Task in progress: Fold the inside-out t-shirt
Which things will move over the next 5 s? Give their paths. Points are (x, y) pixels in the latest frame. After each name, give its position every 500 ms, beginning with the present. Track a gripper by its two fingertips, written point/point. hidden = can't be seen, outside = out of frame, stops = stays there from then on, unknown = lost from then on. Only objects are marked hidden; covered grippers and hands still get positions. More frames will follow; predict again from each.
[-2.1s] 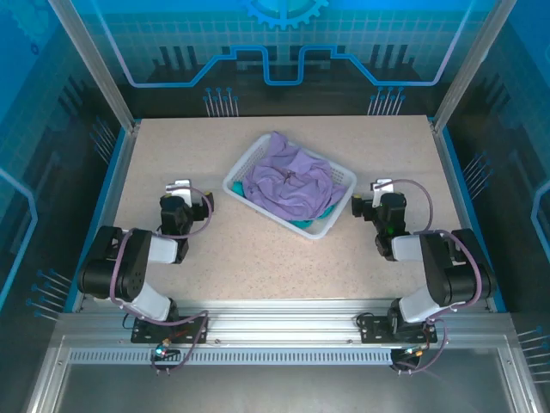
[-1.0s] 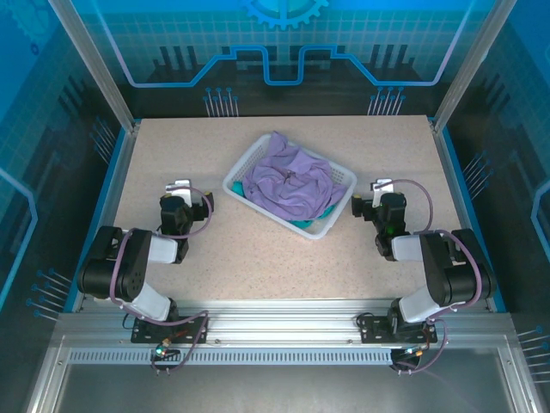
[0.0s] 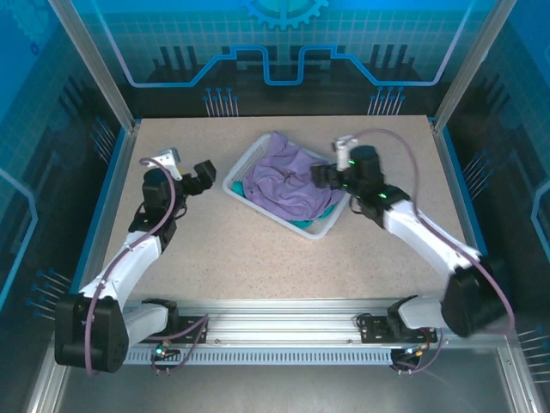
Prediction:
purple t-shirt: (290, 181) (290, 181) (285, 163) (266, 157) (242, 177) (214, 183) (138, 187) (135, 180) (221, 189) (233, 198) (235, 199)
white plastic basket: (290, 186) (290, 186) (290, 186) (290, 186) (290, 186) (290, 186) (290, 186) (305, 181) (370, 164) (420, 151) (429, 149)
teal garment: (289, 196) (289, 196) (289, 196) (289, 196) (289, 196) (289, 196) (289, 196) (304, 192) (365, 174) (412, 161) (420, 157)
robot's left gripper: (182, 170)/(208, 163) (199, 185)/(225, 178) (183, 178)/(208, 170) (182, 168)/(201, 171) (196, 165)/(218, 162) (189, 160)/(191, 159) (101, 123)/(102, 122) (141, 124)/(143, 123) (199, 162)/(201, 161) (220, 165)/(222, 165) (228, 168)/(231, 167)
robot's right gripper: (318, 167)/(345, 160) (294, 169)/(296, 168) (274, 81)/(275, 81) (210, 83)/(211, 82) (200, 108)/(200, 108) (256, 151)/(278, 142) (280, 214)/(301, 199) (274, 221)/(282, 214) (349, 179)/(353, 178) (386, 164)/(389, 162) (382, 163)/(402, 156)

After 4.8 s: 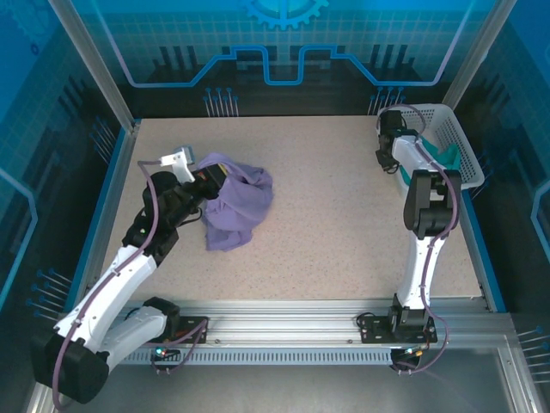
purple t-shirt: (234, 199) (236, 199) (236, 201) (235, 203) (273, 168) (357, 200) (326, 187) (315, 183) (312, 175) (289, 187) (277, 202)
robot's left gripper: (221, 166)/(223, 165) (238, 164)/(242, 164) (234, 165)/(238, 165) (227, 168)/(231, 168) (204, 136)/(210, 136) (206, 115)/(211, 115) (235, 185)/(252, 186) (271, 203)/(284, 206) (264, 175)/(264, 175) (193, 113)/(194, 113) (210, 95)/(223, 94)
robot's right gripper: (391, 164)/(403, 160) (319, 160)/(340, 148) (263, 198)/(275, 184) (261, 179)/(261, 179) (331, 125)/(331, 125) (330, 120)/(330, 120) (315, 132)/(316, 132) (316, 139)/(316, 138) (330, 133)/(331, 133) (349, 128)/(350, 127) (312, 109)/(321, 105)

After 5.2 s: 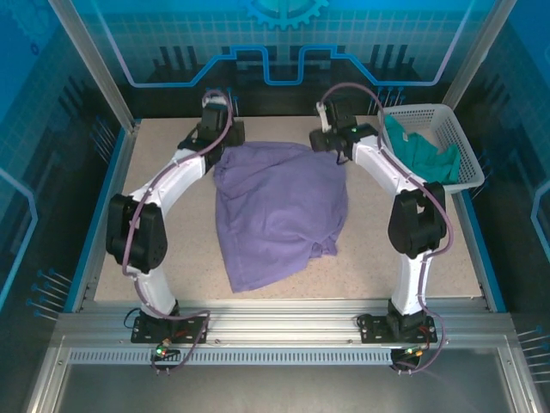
purple t-shirt: (276, 206) (275, 202) (275, 202) (279, 192) (278, 196) (274, 205) (272, 206) (273, 202) (278, 186) (276, 154) (266, 133)
robot's left gripper: (211, 129)/(235, 127) (226, 242)/(250, 241) (239, 270)/(251, 269) (244, 242)/(244, 242) (215, 186)/(216, 186) (214, 222)/(214, 222) (215, 224)/(215, 224) (216, 224)/(216, 224) (201, 189)/(202, 188) (189, 152)/(190, 152) (162, 48)/(163, 48)
robot's right gripper: (316, 139)/(331, 135) (326, 225)/(343, 223) (331, 244)/(347, 243) (338, 218)/(338, 218) (349, 167)/(349, 167) (320, 212)/(324, 211) (331, 234)/(346, 232) (331, 232)/(337, 232) (357, 172)/(358, 172) (383, 152)/(383, 152) (378, 46)/(378, 46)

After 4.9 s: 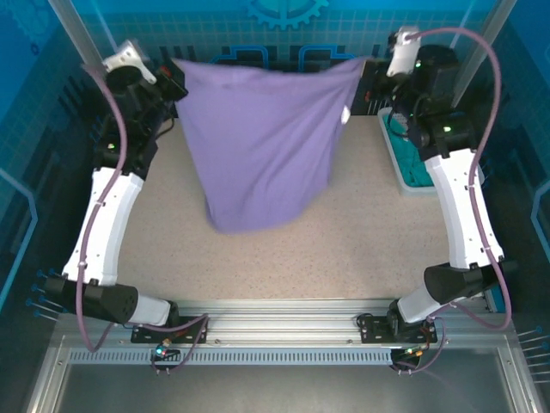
purple t-shirt: (263, 136) (277, 119) (278, 198) (276, 199) (276, 199) (276, 199) (275, 199) (273, 197) stops
robot's left gripper: (173, 66)/(174, 66) (170, 140)/(171, 139) (211, 256)/(212, 255) (225, 235)/(244, 235) (287, 221)/(303, 236) (304, 225)/(305, 225) (290, 196)/(290, 196) (297, 190)/(297, 190) (296, 197)/(296, 197) (292, 198)/(292, 198) (289, 196)/(290, 196)
robot's right gripper: (368, 64)/(368, 64) (378, 117)/(378, 117) (352, 222)/(353, 222) (352, 210)/(352, 210) (352, 212)/(352, 212) (353, 214)/(353, 214) (357, 208)/(358, 208) (346, 198)/(361, 196) (307, 217)/(325, 203) (306, 231)/(322, 215) (309, 217)/(310, 217)

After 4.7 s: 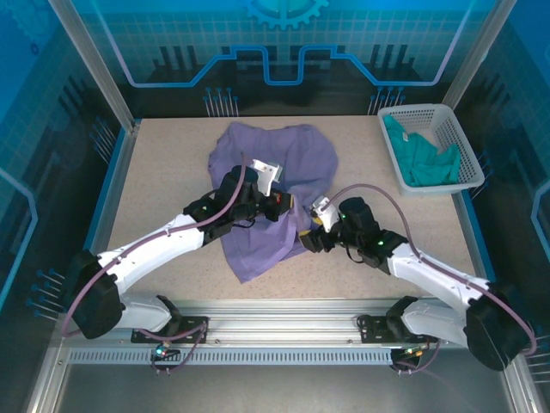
purple t-shirt: (270, 194) (270, 194) (270, 195) (270, 194) (270, 191) (270, 188) (274, 194) (277, 199) (277, 200) (277, 201) (281, 202)
robot's left gripper: (292, 198)/(292, 198) (283, 195)/(283, 196) (272, 217)/(284, 221) (287, 212)/(293, 214) (299, 195)/(299, 195) (290, 188)/(290, 189) (290, 185)/(290, 186) (291, 181)/(291, 181) (288, 173)/(288, 173) (280, 178)/(280, 178) (283, 172)/(284, 172)
robot's right gripper: (301, 233)/(314, 220) (312, 205)/(312, 204) (304, 189)/(304, 189) (313, 186)/(314, 186) (344, 177)/(357, 176) (298, 235)/(307, 227) (280, 222)/(290, 213) (273, 214)/(288, 203) (259, 227)/(275, 212) (272, 209)/(289, 195) (267, 210)/(284, 196)

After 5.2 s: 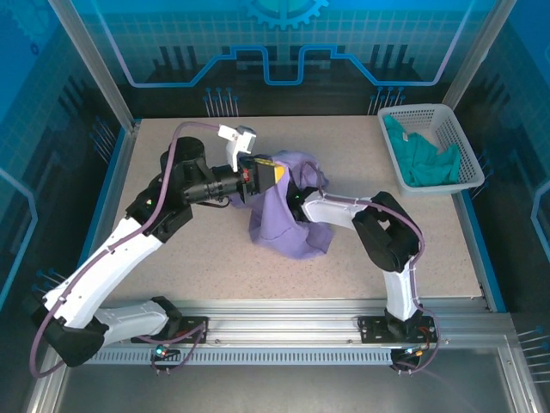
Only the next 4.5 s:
purple t-shirt: (283, 202) (284, 184) (286, 175) (290, 173) (274, 173) (257, 181) (268, 192) (278, 192) (277, 192) (273, 189)
robot's left gripper: (283, 169)/(284, 169) (281, 150)/(281, 150) (254, 122)/(255, 122) (220, 122)/(220, 122) (225, 128)/(225, 128) (197, 127)/(197, 127) (201, 158)/(201, 158) (223, 217)/(234, 213) (256, 192)/(271, 196) (288, 217)/(289, 218)
robot's right gripper: (267, 208)/(283, 193) (273, 202)/(292, 187) (289, 206)/(292, 203) (283, 198)/(283, 198) (264, 200)/(265, 199) (266, 206)/(266, 205) (285, 150)/(286, 149) (283, 160)/(283, 160) (275, 160)/(275, 159) (279, 142)/(280, 142)

